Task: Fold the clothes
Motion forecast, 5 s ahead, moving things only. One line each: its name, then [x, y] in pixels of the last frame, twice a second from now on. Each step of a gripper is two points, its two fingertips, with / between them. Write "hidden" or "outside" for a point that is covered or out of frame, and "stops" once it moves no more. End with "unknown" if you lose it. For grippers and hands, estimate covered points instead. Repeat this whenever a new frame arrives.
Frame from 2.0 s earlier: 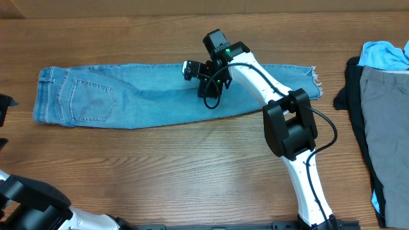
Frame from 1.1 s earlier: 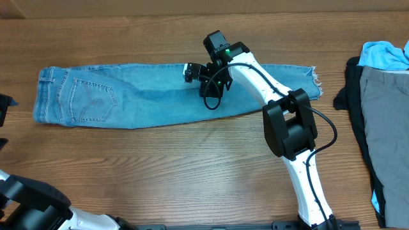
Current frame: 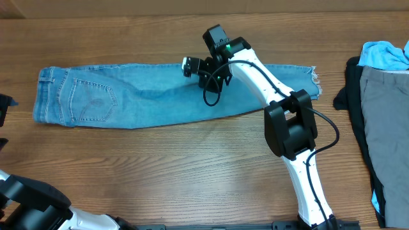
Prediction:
blue jeans: [169, 93] [169, 89] [169, 86] stops
robot's right gripper: [205, 84]/[205, 84] [204, 64]/[204, 64] [202, 56]/[202, 56] [201, 61]/[201, 61] [196, 52]/[212, 38] [298, 51]/[317, 60] [289, 66]/[300, 77] [280, 74]/[289, 85] [279, 71]/[286, 81] [283, 77]/[288, 83] [284, 75]/[290, 81]

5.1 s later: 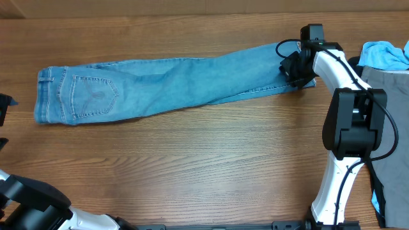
robot's left gripper: [7, 140]/[15, 105] [7, 140]/[15, 105] [7, 140]/[15, 105] [7, 140]/[15, 105] [7, 140]/[15, 105] [7, 140]/[15, 105] [7, 140]/[15, 105] [7, 140]/[15, 105] [26, 128]/[36, 93] [99, 50]/[130, 30] [79, 37]/[101, 14]
robot's right gripper: [285, 75]/[290, 81] [288, 77]/[289, 78] [289, 78]/[289, 78] [293, 77]/[293, 78] [291, 78]/[296, 83] [293, 72]/[305, 79] [304, 73]/[329, 85] [329, 79]/[354, 95] stops

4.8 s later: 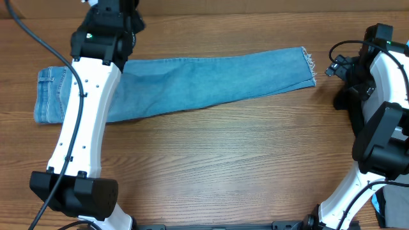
blue jeans: [169, 85] [169, 85] [169, 85] [169, 85] [169, 85] [169, 85] [169, 85] [168, 85] [165, 82] [161, 80] [160, 79]
robot's left gripper: [99, 25]/[121, 13] [87, 71]/[100, 50] [96, 78]/[107, 59] [87, 84]/[100, 63] [79, 79]/[88, 59] [82, 83]/[90, 65] [87, 82]/[90, 77] [78, 72]/[78, 72] [69, 55]/[69, 55] [72, 73]/[78, 61] [41, 50]/[58, 20]

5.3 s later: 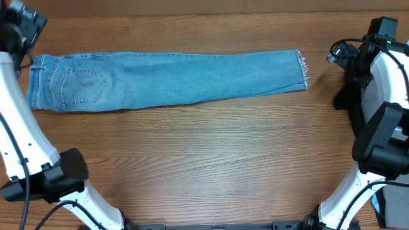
blue jeans: [160, 79] [160, 79] [160, 79] [160, 79] [178, 86] [201, 96] [212, 101] stops
robot's left gripper: [16, 66]/[34, 29] outside stops
robot's right gripper: [330, 61]/[354, 78] [299, 73]/[321, 89] [288, 82]/[306, 98] [278, 76]/[289, 89] [288, 96]/[288, 96] [336, 120]/[336, 121] [342, 125]/[346, 128] [340, 87]/[356, 95] [276, 34]/[303, 28] [202, 77]/[211, 57] [199, 89]/[204, 70]

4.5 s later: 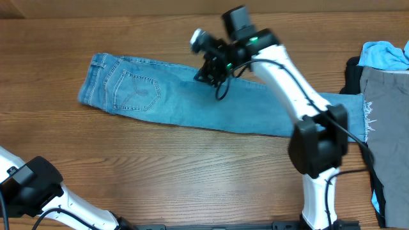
robot's right gripper: [200, 80]/[208, 60] [199, 89]/[204, 70] [201, 90]/[204, 80] [203, 86]/[203, 86] [202, 83]/[202, 83] [202, 71]/[202, 71] [206, 66]/[206, 65] [205, 75]/[207, 68] [210, 59]/[230, 45] [268, 62]/[295, 67] [296, 74]/[323, 87]

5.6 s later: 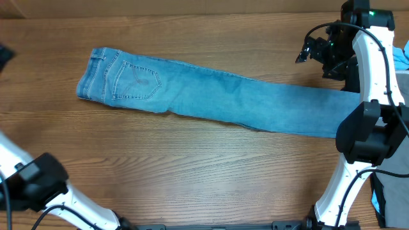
blue jeans: [211, 95] [211, 95] [207, 96] [197, 98] [187, 101] stops
robot's left gripper: outside/[20, 53] [78, 50]/[111, 39] [107, 83]/[107, 83] [88, 111]/[88, 111] [75, 97]/[75, 97] [107, 74]/[107, 74] [151, 85]/[151, 85] [167, 99]/[167, 99] [168, 113]/[168, 113] [166, 114]/[166, 114] [160, 112]/[160, 112]
robot's right gripper: [297, 64]/[324, 76] [297, 61]/[324, 73] [297, 61]/[324, 73] [297, 61]/[324, 73] [297, 61]/[324, 73] [300, 73]/[309, 79] [236, 82]/[236, 82] [199, 115]/[199, 115] [209, 121]/[209, 121] [220, 121]/[220, 121] [252, 115]/[252, 115]

